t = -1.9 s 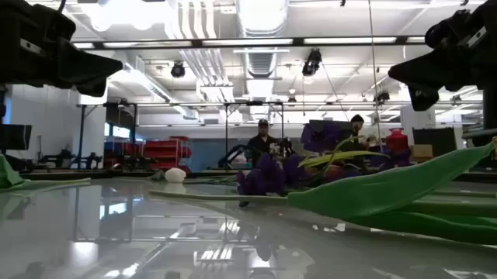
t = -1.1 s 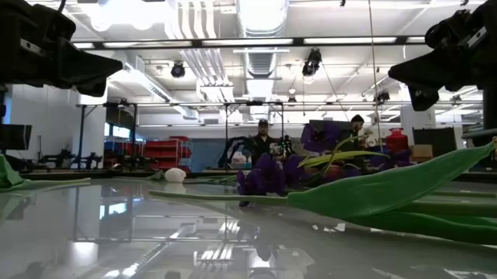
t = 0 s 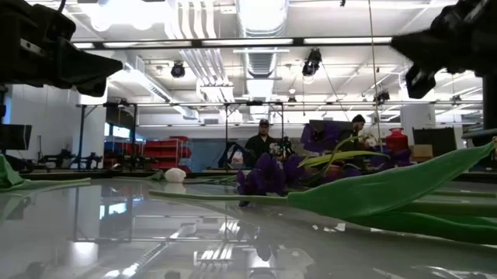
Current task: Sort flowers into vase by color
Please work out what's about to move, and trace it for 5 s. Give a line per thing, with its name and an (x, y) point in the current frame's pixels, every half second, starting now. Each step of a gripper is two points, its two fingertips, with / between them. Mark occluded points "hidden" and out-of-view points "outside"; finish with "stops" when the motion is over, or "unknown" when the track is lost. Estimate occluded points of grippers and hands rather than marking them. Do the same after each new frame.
purple flower bunch: (307, 165) (307, 165) (307, 165) (307, 165) (308, 165) (308, 165) (310, 165) (316, 167) (318, 165) (318, 161) (324, 149)
robot's right gripper: (393, 57)/(392, 59) outside (345, 21)/(343, 23) (308, 69)/(302, 79) (240, 137)/(247, 143) (235, 194)/(248, 191) (238, 185)/(243, 184) (241, 186)/(243, 185) (240, 187)/(244, 186) (243, 185)/(243, 184) (283, 134)/(282, 134)

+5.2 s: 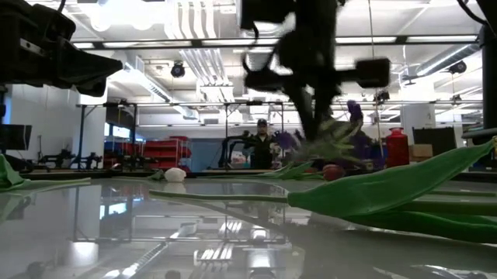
purple flower bunch: (326, 144) (326, 163) (320, 170) (320, 170) (320, 170) (320, 171) (321, 133) (324, 70) (326, 6) (355, 8) (383, 9)
robot's right gripper: (312, 154)/(312, 154) (322, 177)/(320, 177) (308, 152)/(298, 146) (309, 162)/(327, 159) (300, 172)/(325, 172) (307, 202)/(330, 199) (310, 200)/(312, 200) (266, 87)/(267, 87) (330, 11)/(330, 11) (373, 36)/(373, 36) (393, 30)/(393, 30)

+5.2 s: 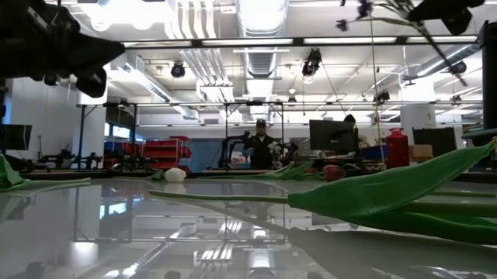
purple flower bunch: (394, 10) (421, 10) (425, 21) (419, 30) (410, 39) (398, 40) (384, 37) (388, 45) (391, 51) (391, 54) (393, 55)
yellow glass vase: hidden hidden hidden hidden hidden (492, 155) (467, 156) (458, 155) (453, 155) stops
robot's left gripper: (124, 49)/(124, 49) outside outside outside outside outside outside outside (270, 0)/(270, 0) (264, 15)/(264, 15) (237, 22)/(237, 22)
robot's right gripper: (412, 27)/(412, 27) (444, 25)/(443, 26) (448, 45)/(448, 45) (450, 60)/(450, 60) (443, 76)/(443, 76) (425, 73)/(425, 73) (403, 71)/(403, 71) (405, 81)/(405, 81) (422, 99)/(418, 101) (431, 86)/(419, 99) (462, 71)/(447, 91)

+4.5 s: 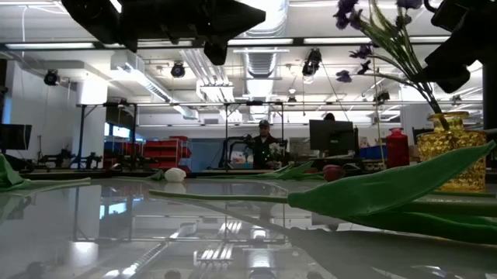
robot's left gripper: (264, 15)/(264, 15) (237, 22)/(237, 22) (210, 45)/(210, 45) (135, 20)/(135, 20) outside outside outside outside outside outside outside
robot's right gripper: (431, 86)/(419, 99) (462, 71)/(447, 91) (466, 26)/(456, 49) outside outside outside outside outside outside outside outside

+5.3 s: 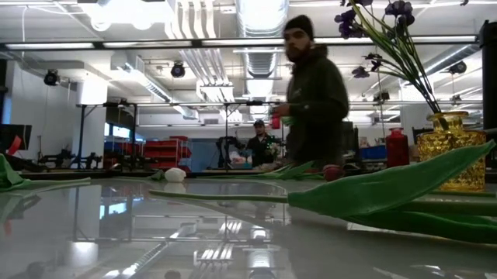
purple flower bunch: hidden hidden (384, 12) (348, 82) (303, 169) (307, 181) (314, 184) (316, 186) (311, 186) (271, 150) hidden
tulip with broad green leaves: (384, 198) (384, 198) (384, 198) (381, 198) (376, 198) (376, 199) (404, 208) (425, 213) (427, 211) stops
robot's left gripper: outside outside outside (281, 113)/(281, 112) (284, 88)/(284, 88) (161, 127)/(159, 123) (222, 216)/(220, 212) (274, 211)/(273, 206) (235, 188)/(233, 184) (221, 173)/(221, 171) (226, 195)/(226, 193)
robot's right gripper: outside outside outside (285, 5)/(334, 113) (279, 60)/(334, 146) (279, 86)/(346, 168) (250, 175)/(338, 237) (299, 205)/(352, 231) (294, 220)/(306, 226) (263, 183)/(266, 185) (252, 22)/(254, 24)

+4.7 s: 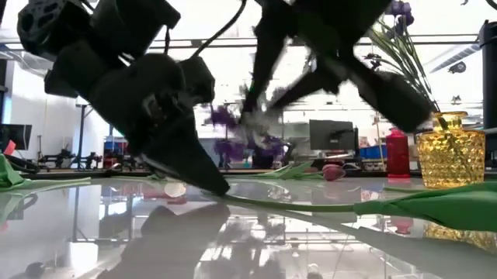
purple flower bunch: (256, 128) hidden hidden hidden hidden hidden hidden hidden (405, 35) (403, 41) (400, 48)
robot's left gripper: (226, 191)/(226, 190) (225, 195)/(226, 193) (234, 185)/(234, 183) (234, 184)/(235, 182) (250, 166)/(251, 163) (287, 114)/(288, 109) (296, 76)/(297, 70) (299, 74)/(300, 69) (301, 81)/(303, 76) (303, 82)/(304, 78) (302, 87)/(304, 83)
robot's right gripper: (243, 130)/(246, 132) outside outside outside outside outside outside (405, 1)/(405, 1) (409, 37)/(409, 37) (403, 74)/(403, 74) (405, 91)/(402, 95)

